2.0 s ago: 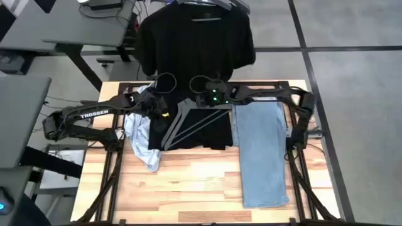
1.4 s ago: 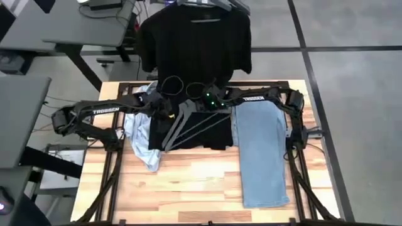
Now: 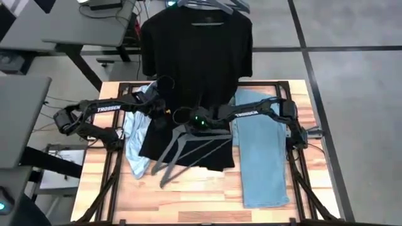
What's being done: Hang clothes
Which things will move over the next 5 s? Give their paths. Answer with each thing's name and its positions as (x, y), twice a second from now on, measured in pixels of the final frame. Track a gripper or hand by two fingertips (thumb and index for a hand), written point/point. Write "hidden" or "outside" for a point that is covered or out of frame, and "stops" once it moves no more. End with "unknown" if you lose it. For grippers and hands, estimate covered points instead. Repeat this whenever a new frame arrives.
black t-shirt: (193, 82) (195, 84) (195, 84) (195, 82) (194, 78) (194, 73) (194, 73) (192, 76) stops
gray hanger: (192, 151) (188, 177) (189, 184) (190, 180) (193, 169) (197, 158) (197, 163) (193, 173) (188, 184) stops
gray hanger: (186, 141) (185, 164) (185, 171) (186, 168) (188, 159) (191, 149) (191, 154) (189, 163) (185, 173) stops
left gripper: (168, 119)/(169, 116) (165, 115)/(166, 111) (163, 105)/(165, 102) (159, 94)/(161, 90) (172, 105)/(174, 101) (186, 115)/(188, 112) (189, 138)/(191, 136) (187, 150)/(190, 149) (183, 159)/(187, 158) (181, 137)/(185, 136) (180, 107)/(183, 105)
right gripper: (185, 132)/(185, 129) (187, 157)/(186, 154) (197, 154)/(192, 147) (202, 105)/(198, 97) (206, 94)/(202, 86) (210, 83)/(207, 75) (213, 93)/(209, 86) (218, 80)/(216, 75) (225, 63)/(223, 58) (223, 63)/(221, 58) (220, 67)/(218, 63)
hand on the right: outside outside outside outside outside outside outside outside (248, 207)/(259, 198) (243, 210)/(254, 202) (238, 215)/(248, 207)

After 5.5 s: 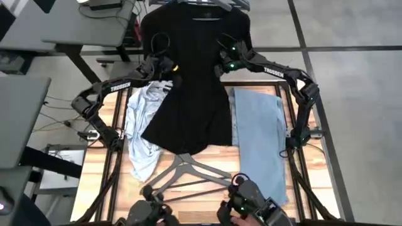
black t-shirt: (192, 75) (196, 59) (199, 50) (200, 51) (200, 52) (200, 51) (213, 41) (214, 37) (205, 39) (197, 41) (201, 40)
light blue collared shirt: (157, 126) (161, 123) (162, 122) stops
gray hanger: (202, 8) (205, 3) hidden (207, 2) (206, 5) (207, 4) hidden hidden hidden (203, 3) (205, 3)
left gripper: (178, 78)/(180, 74) (176, 56)/(178, 53) (174, 46)/(176, 43) (172, 59)/(175, 53) (168, 75)/(172, 67) (170, 77)/(174, 63) (171, 80)/(176, 72) (169, 86)/(174, 79) (165, 92)/(171, 85) (161, 99)/(168, 92) (161, 103)/(166, 97)
right gripper: (216, 72)/(214, 68) (220, 51)/(218, 48) (224, 41)/(223, 38) (234, 58)/(231, 54) (214, 78)/(209, 70) (214, 62)/(210, 55) (234, 34)/(231, 27) (233, 39)/(229, 32) (218, 65)/(213, 57) (203, 92)/(197, 83) (193, 113)/(190, 108)
hand on the left: outside (151, 201)/(143, 191) (150, 200)/(141, 191) (141, 211)/(134, 202) outside outside outside outside outside outside outside
hand on the right: (232, 219)/(242, 212) (237, 202)/(246, 194) (241, 194)/(251, 185) (259, 210)/(269, 201) outside (225, 191)/(236, 185) (245, 168)/(254, 162) outside outside outside outside

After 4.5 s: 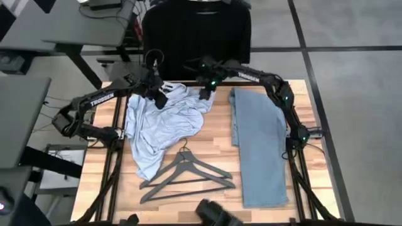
light blue collared shirt: (164, 122) (164, 122) (167, 123) (172, 126) stops
gray hanger: (187, 181) (187, 181) (188, 182) (188, 193) (188, 198) (188, 198) (189, 198) (189, 198) (190, 198) (190, 198) (193, 196)
gray hanger: (185, 168) (185, 168) (186, 171) (189, 181) (190, 186) stops
left gripper: (161, 99)/(168, 92) (161, 103)/(166, 97) (159, 111)/(162, 108) (157, 116)/(160, 113) (158, 139)/(161, 136) (159, 176)/(162, 170) (159, 199)/(162, 192) (159, 201)/(159, 195) (158, 203)/(156, 197) (158, 203)/(152, 200) (162, 190)/(157, 189)
right gripper: (203, 92)/(197, 83) (193, 113)/(190, 108) (195, 134)/(193, 131) (201, 139)/(199, 136) (207, 156)/(204, 152) (214, 182)/(209, 176) (216, 197)/(211, 191) (213, 196)/(209, 191) (210, 195)/(207, 191) stops

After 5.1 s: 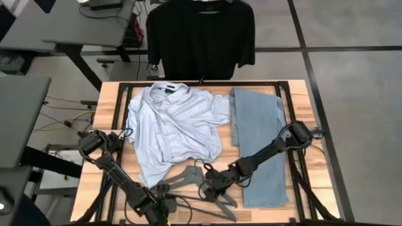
gray hanger: (193, 195) (194, 194) (198, 190) (209, 174) (218, 149) (215, 142) (216, 139) (217, 137) (218, 135) (217, 135) (214, 133)
left gripper: (163, 187)/(159, 186) (168, 180)/(164, 180) (165, 172)/(159, 173) (160, 163)/(157, 160) (161, 145)/(164, 136) (172, 129)/(177, 121) (177, 126)/(183, 119) (181, 126)/(187, 119) stops
right gripper: (210, 194)/(207, 191) (211, 197)/(209, 194) (217, 195)/(214, 192) (227, 183)/(225, 180) (236, 161)/(234, 158) (232, 150)/(231, 147) (232, 146)/(231, 143) (233, 142)/(231, 139) (234, 140)/(232, 136) (233, 139)/(231, 136) (230, 138)/(228, 134)

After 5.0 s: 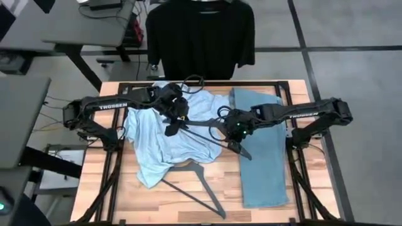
gray hanger: (214, 134) (212, 126) (208, 113) (209, 105) (208, 100) (207, 93) (206, 94) (207, 94) (212, 86) stops
left gripper: (182, 127)/(187, 122) (182, 122)/(185, 119) (180, 114)/(182, 112) (180, 109)/(181, 107) (179, 106)/(180, 103) (178, 102)/(180, 99) (178, 102)/(179, 99) (177, 101)/(178, 97) (169, 92)/(172, 84) (158, 85)/(163, 76) (158, 87)/(163, 79)
right gripper: (231, 138)/(229, 135) (232, 133)/(231, 125) (237, 122)/(238, 114) (233, 126)/(235, 117) (249, 113)/(247, 103) (246, 110)/(252, 100) (244, 108)/(249, 100) (243, 107)/(246, 102) (243, 100)/(245, 97) (242, 95)/(244, 92) (240, 96)/(242, 94)

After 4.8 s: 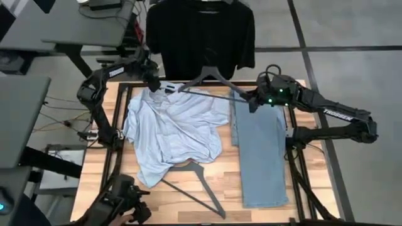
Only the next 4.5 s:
light blue collared shirt: (173, 127) (173, 127) (173, 127) (176, 123) (170, 114) (166, 104) (166, 100) stops
gray hanger: (212, 83) (212, 84) (206, 89) (190, 88) (180, 83) (176, 74) (174, 74) (172, 78) (169, 78) (167, 79)
left gripper: (157, 87)/(163, 78) (159, 87)/(163, 82) (162, 82)/(164, 80) (166, 74)/(168, 72) (170, 67)/(171, 65) (170, 62)/(172, 59) (171, 65)/(172, 63) (166, 72)/(169, 67) (156, 72)/(161, 65) (148, 66)/(153, 57)
right gripper: (240, 96)/(242, 94) (239, 97)/(241, 94) (237, 99)/(239, 96) (218, 97)/(220, 94) (203, 99)/(205, 96) (199, 94)/(200, 92) (194, 93)/(196, 91) (190, 96)/(192, 94) stops

